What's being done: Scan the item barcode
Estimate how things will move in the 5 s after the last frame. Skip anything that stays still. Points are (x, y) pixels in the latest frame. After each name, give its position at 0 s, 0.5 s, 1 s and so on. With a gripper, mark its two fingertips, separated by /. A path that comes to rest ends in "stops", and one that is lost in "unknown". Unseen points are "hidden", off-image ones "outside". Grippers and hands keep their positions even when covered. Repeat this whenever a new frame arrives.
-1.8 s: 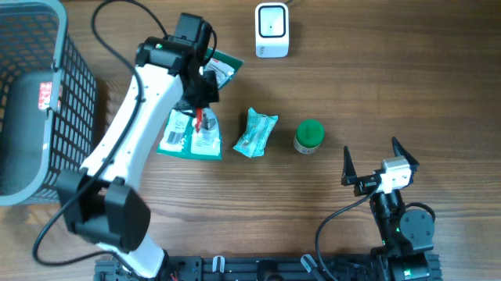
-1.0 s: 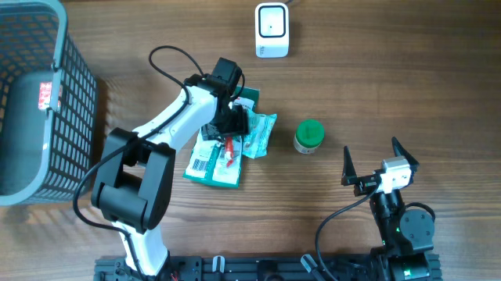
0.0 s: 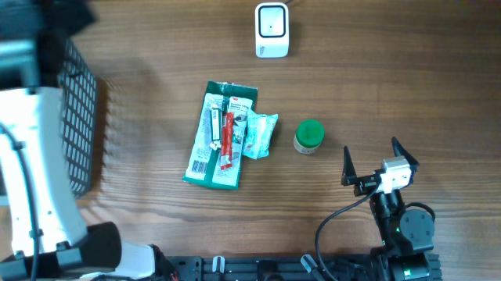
small red tissue pack: hidden hidden (49, 96) hidden hidden hidden (155, 59) hidden (218, 155) (212, 152) (212, 152)
robot's left gripper: (10, 26)/(62, 1) outside/(10, 64) (12, 96)/(50, 82) (38, 100)/(65, 91) (40, 97)/(56, 91) outside/(13, 44) (172, 89)/(194, 87) (204, 134)/(222, 133) (198, 145)/(235, 142) (167, 114)/(207, 105) (118, 121)/(155, 103)

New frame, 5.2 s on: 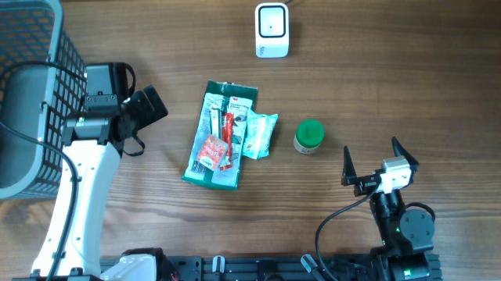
robot's right gripper: (346, 148)/(389, 138) (346, 148)/(389, 138) (346, 148)/(389, 138) (346, 148)/(389, 138) (344, 148)/(387, 138) (343, 148)/(386, 137) (361, 126)/(411, 117) (338, 89)/(382, 80) (312, 105)/(351, 112) (294, 120)/(333, 127) (294, 128)/(332, 134)

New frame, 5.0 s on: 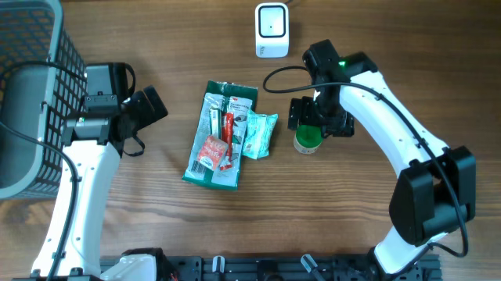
robot's right gripper: (294, 128)/(332, 134) (297, 133)/(327, 136) (297, 135)/(322, 136) (294, 136)/(326, 134) (292, 137)/(328, 134) (291, 137)/(328, 135) (289, 138)/(324, 139) (291, 136)/(323, 140) (295, 138)/(324, 142) (300, 139)/(320, 142) (304, 141)/(326, 144)

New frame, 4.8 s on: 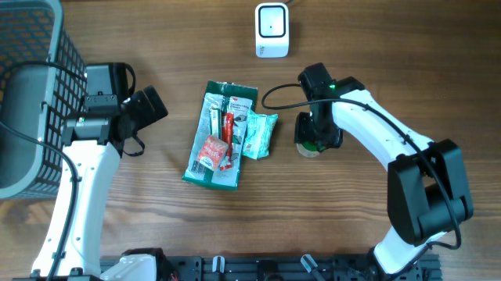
jar with green lid: (311, 140) (306, 133) (277, 137) (279, 124) (300, 101) hidden hidden hidden hidden hidden (393, 94)
robot's right gripper: (300, 141)/(322, 144) (291, 127)/(312, 134) (265, 126)/(281, 146) (265, 112)/(282, 129) (290, 57)/(315, 62) outside outside outside (260, 0)/outside (343, 6)/(369, 10) (381, 103)/(401, 113)

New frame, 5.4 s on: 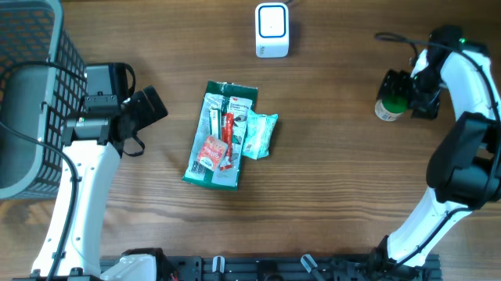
robot's right gripper: (378, 96)/(410, 112) (375, 67)/(412, 82) (316, 83)/(355, 86) (291, 94)/(329, 94) (277, 119)/(313, 118) (256, 140)/(291, 133) (257, 144)/(293, 138) (259, 147)/(295, 140) (259, 149)/(295, 142) stops

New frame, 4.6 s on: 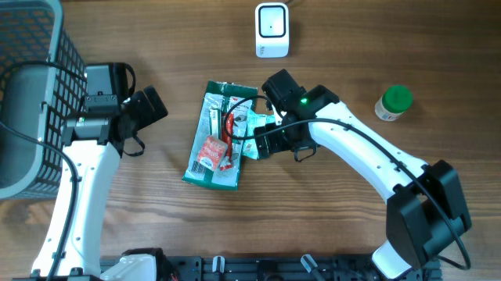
robot's right gripper: (261, 151)/(296, 144) (261, 151)/(297, 144) (255, 142)/(290, 136) (265, 137)/(271, 137) (268, 140)/(269, 140) (278, 137)/(279, 137) (277, 138)/(278, 138) (269, 140)/(271, 140) stops

